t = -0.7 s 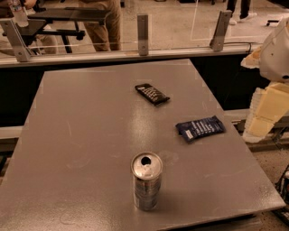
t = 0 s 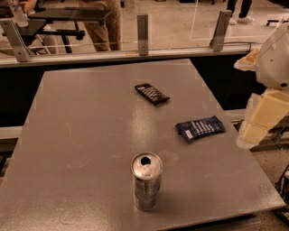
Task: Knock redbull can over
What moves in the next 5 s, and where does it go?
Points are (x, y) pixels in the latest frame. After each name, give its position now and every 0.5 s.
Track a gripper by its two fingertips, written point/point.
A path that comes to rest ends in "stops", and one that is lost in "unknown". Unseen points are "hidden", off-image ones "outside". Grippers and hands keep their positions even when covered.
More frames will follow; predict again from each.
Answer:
silver and blue Red Bull can: (147, 181) (147, 181) (147, 181) (147, 181) (147, 181) (143, 171) (139, 161) (133, 150) (129, 144) (126, 144) (124, 155)
robot gripper with cream fingers: (242, 145)/(235, 66) (216, 168)/(206, 81) (189, 191)/(177, 97) (167, 209)/(153, 110) (154, 219)/(141, 120) (142, 198)/(132, 125) (130, 178)/(123, 129) (119, 160)/(115, 129) (115, 155)/(110, 127) (114, 156)/(107, 129) (117, 172)/(107, 141)

